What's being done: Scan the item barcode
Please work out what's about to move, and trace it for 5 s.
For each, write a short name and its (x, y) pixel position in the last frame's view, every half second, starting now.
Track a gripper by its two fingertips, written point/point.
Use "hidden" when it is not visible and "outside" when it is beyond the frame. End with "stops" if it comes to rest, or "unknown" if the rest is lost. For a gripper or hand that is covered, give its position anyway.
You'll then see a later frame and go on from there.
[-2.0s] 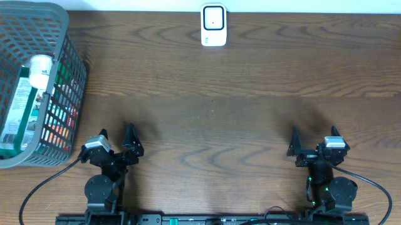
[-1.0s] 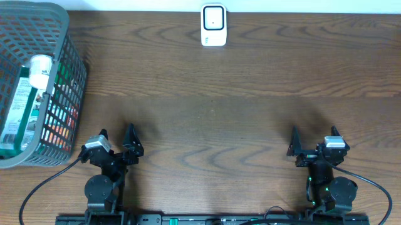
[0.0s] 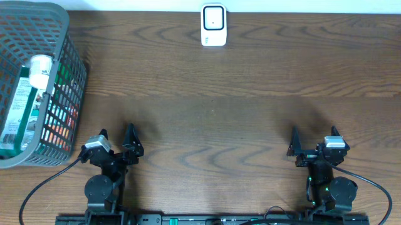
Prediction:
robot's left gripper: (106, 124)/(133, 122) (106, 124)/(133, 122) (106, 124)/(133, 122) (106, 124)/(133, 122) (115, 124)/(143, 125) (107, 100)/(139, 101) (95, 47)/(133, 50) (49, 20)/(90, 16) outside/(37, 13) outside outside
robot's right gripper: (295, 128)/(330, 127) (295, 128)/(330, 127) (295, 128)/(330, 127) (295, 128)/(330, 127) (291, 130)/(325, 127) (305, 115)/(344, 111) (309, 82)/(347, 82) (290, 81)/(320, 84) (278, 84)/(306, 88) (280, 84)/(309, 88) (280, 85)/(309, 88)

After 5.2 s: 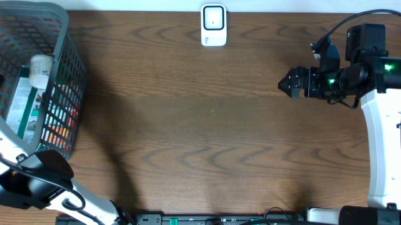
small orange packet: (58, 135) (58, 135) (58, 135) (58, 135) (58, 135) (58, 135) (27, 104) (34, 78) (147, 78) (205, 101) (225, 109)
robot's left gripper: outside (1, 116)/(15, 94) outside/(5, 87) (18, 120)/(28, 98) (40, 133)/(50, 114) (43, 129)/(50, 116) outside outside (144, 49)/(154, 45) (212, 84)/(221, 83) (231, 91)/(241, 92)

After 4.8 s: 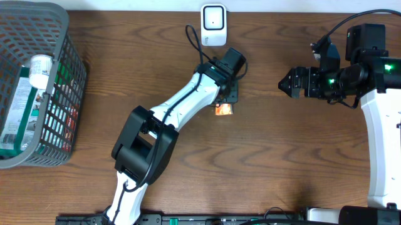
small orange packet: (224, 108) (228, 111) (230, 110) (230, 110) (237, 109) (244, 108) (251, 106) (258, 106) (263, 108) (268, 110) (269, 111)
robot's left gripper: (228, 90)/(238, 90) (230, 93)/(248, 95) (231, 88)/(238, 90) (221, 96)/(222, 96) (234, 108)/(235, 108) (247, 105)/(248, 105) (260, 107)/(261, 107) (249, 90)/(250, 90) (244, 94)/(245, 94) (264, 101)/(265, 101) (222, 61)/(223, 61)

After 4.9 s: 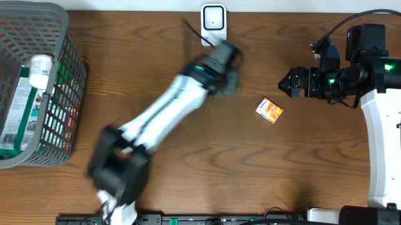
robot's left gripper: (237, 77)/(238, 77) (143, 35)/(154, 33) (23, 17)/(36, 9) outside outside/(3, 67) (12, 107)/(31, 89) (25, 118)/(46, 102) (38, 116)/(53, 104) (51, 112)/(56, 107) (56, 104)/(57, 103) (56, 105)/(62, 99)

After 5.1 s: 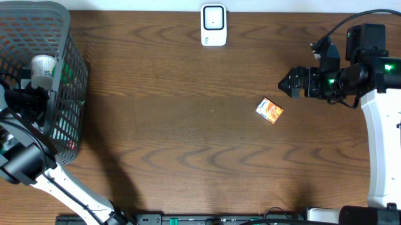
mint green wipes pack: (64, 124) hidden hidden hidden (73, 116) (73, 116) (73, 116) (72, 125) (71, 127) (70, 126) (58, 118)
flat green and white package: (28, 112) (38, 111) stops
robot's left gripper: (57, 107)/(63, 99) (65, 98)/(68, 92) (66, 94)/(72, 86) (54, 94)/(72, 84) (58, 96)/(79, 87) (58, 99)/(76, 91) (58, 98)/(77, 90) (60, 100)/(67, 96) (44, 113)/(63, 97) (61, 113)/(79, 101) (65, 102)/(67, 101)

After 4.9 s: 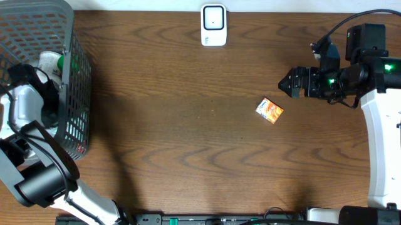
mint green wipes pack: (69, 125) (13, 91) (78, 76) (156, 99) (206, 115) (212, 121) stops
robot's left gripper: (70, 104)/(72, 103) outside (67, 41)/(69, 40) (184, 85)/(186, 85) (217, 97)/(232, 94) (212, 95)/(215, 95) (205, 107)/(206, 107) (204, 93)/(205, 93) (129, 49)/(130, 49) (19, 63)/(28, 57) (34, 96)/(59, 83)

